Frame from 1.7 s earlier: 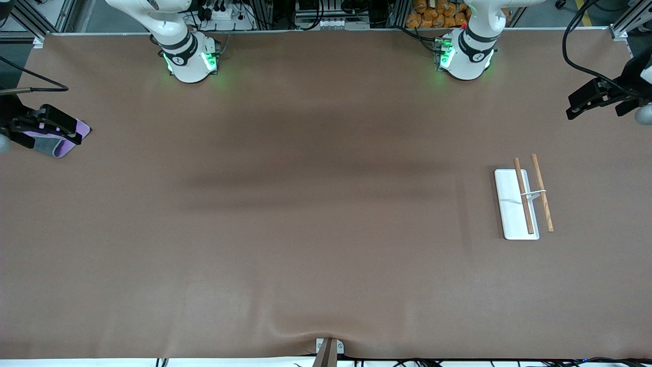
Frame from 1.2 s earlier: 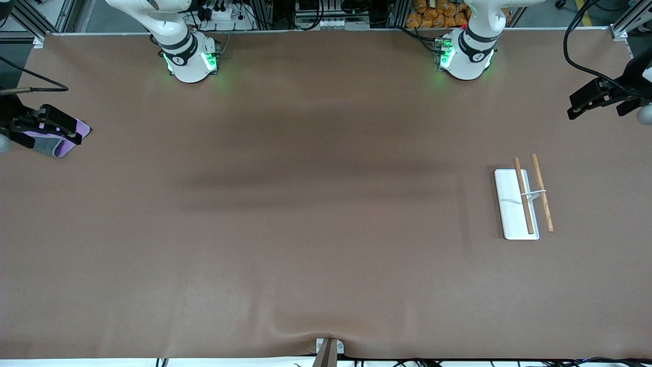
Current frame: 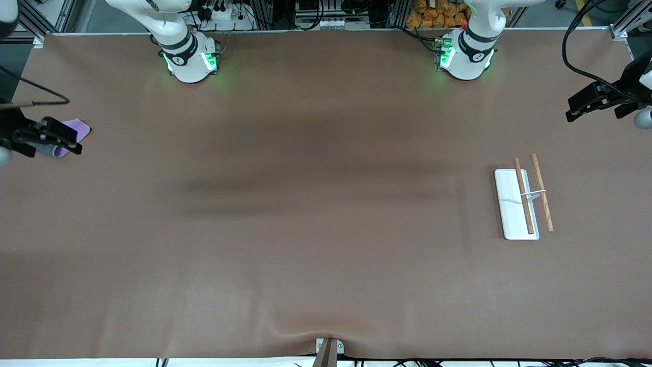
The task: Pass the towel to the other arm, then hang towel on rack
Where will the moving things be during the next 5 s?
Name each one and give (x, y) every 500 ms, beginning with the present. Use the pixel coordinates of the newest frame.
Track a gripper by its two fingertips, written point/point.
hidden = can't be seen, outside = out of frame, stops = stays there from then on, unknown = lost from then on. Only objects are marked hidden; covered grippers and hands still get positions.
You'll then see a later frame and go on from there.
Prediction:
robot's right gripper: (37, 155)/(80, 152) (38, 183)/(76, 182) (15, 188)/(51, 187) (2, 178)/(35, 176) outside/(27, 165) (10, 160)/(38, 153) (28, 153)/(51, 145) (40, 155)/(59, 147) (43, 155)/(59, 149) (50, 154)/(55, 152) (56, 152)/(56, 152)

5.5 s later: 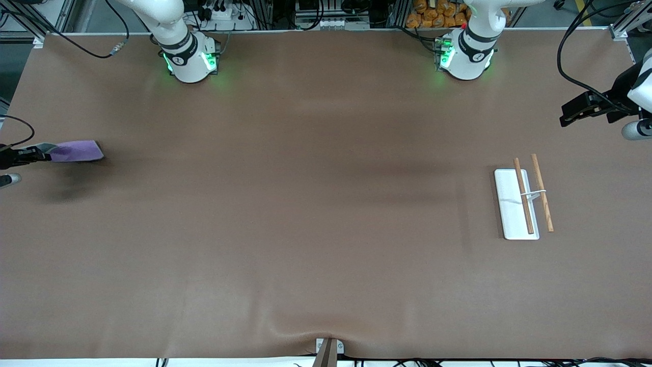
purple and grey towel: (69, 152) (78, 173) (106, 179) (147, 177) (198, 165) (243, 167) (286, 171) (322, 175) (357, 178) (391, 181) (399, 181)
robot's left gripper: (563, 123)/(606, 119) (563, 124)/(605, 120) (562, 124)/(605, 120) (562, 124)/(605, 120) (562, 124)/(605, 120) (562, 124)/(604, 121) (541, 139)/(581, 134) (497, 157)/(532, 147) (463, 168)/(492, 150) (443, 183)/(465, 160) (435, 182)/(452, 154)
robot's right gripper: (48, 157)/(48, 157) (50, 159)/(51, 159) (82, 166)/(83, 166) (124, 162)/(124, 162) (177, 150)/(178, 150) (234, 143)/(234, 144) (282, 152)/(282, 152) (330, 166)/(330, 167) (376, 175)/(376, 176) (398, 160)/(398, 160) (404, 161)/(404, 162)

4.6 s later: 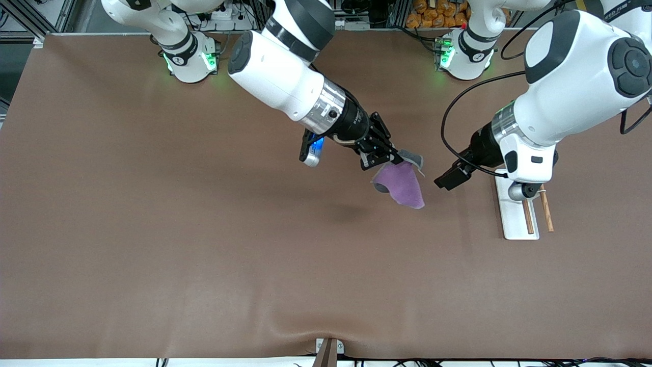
purple and grey towel: (399, 180) (398, 181) (397, 181) (395, 181) (395, 181) (401, 181) (415, 182) (430, 183) (456, 187) (482, 191) (511, 190)
robot's left gripper: (438, 183)/(459, 158) (434, 181)/(450, 154) (418, 179)/(432, 150) (411, 174)/(420, 152) (411, 168)/(416, 157) (413, 163)/(413, 163) (423, 168)/(423, 167) (461, 168)/(461, 168) (490, 173)/(491, 173) (514, 181)/(515, 180) (547, 178)/(548, 178)
robot's right gripper: (401, 160)/(401, 161) (403, 161)/(403, 162) (403, 162)/(403, 163) (403, 161)/(403, 162) (402, 160)/(402, 161) (401, 161)/(401, 162) (396, 153)/(397, 169) (372, 155)/(374, 189) (337, 167)/(344, 200) (299, 170)/(312, 202) (251, 169)/(272, 195)

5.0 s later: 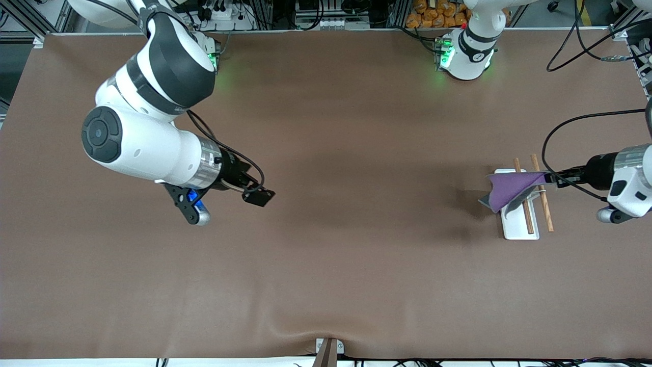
purple and grey towel: (511, 190) (523, 190) (530, 190) (533, 190) (534, 190) (535, 190) (537, 190) (538, 190) (528, 192) (523, 194) (523, 194)
robot's left gripper: (548, 178)/(548, 178) (567, 177)/(568, 176) (583, 174)/(584, 174) (587, 174)/(588, 173) (587, 175)/(588, 175) (591, 175)/(592, 175) (596, 174)/(596, 174) (596, 176)/(597, 176) (596, 178)/(599, 177) (598, 180)/(620, 178) (608, 185)/(639, 187)
robot's right gripper: (249, 169)/(271, 194) (211, 176)/(241, 192) (153, 180)/(186, 190) (104, 188)/(140, 192) (78, 170)/(118, 172) (88, 155)/(127, 156) (70, 156)/(111, 156) (64, 149)/(106, 149) (58, 149)/(101, 149) (54, 144)/(97, 144) (54, 144)/(97, 144)

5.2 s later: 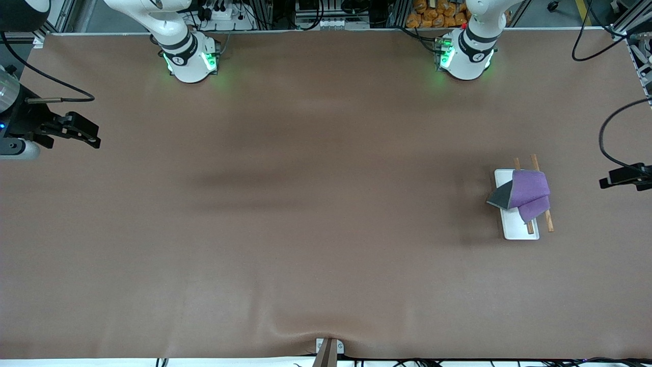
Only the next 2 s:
robot's left gripper: (601, 184)/(635, 186) (575, 168)/(613, 166) (567, 156)/(609, 157) (557, 132)/(601, 131) (554, 127)/(598, 126)

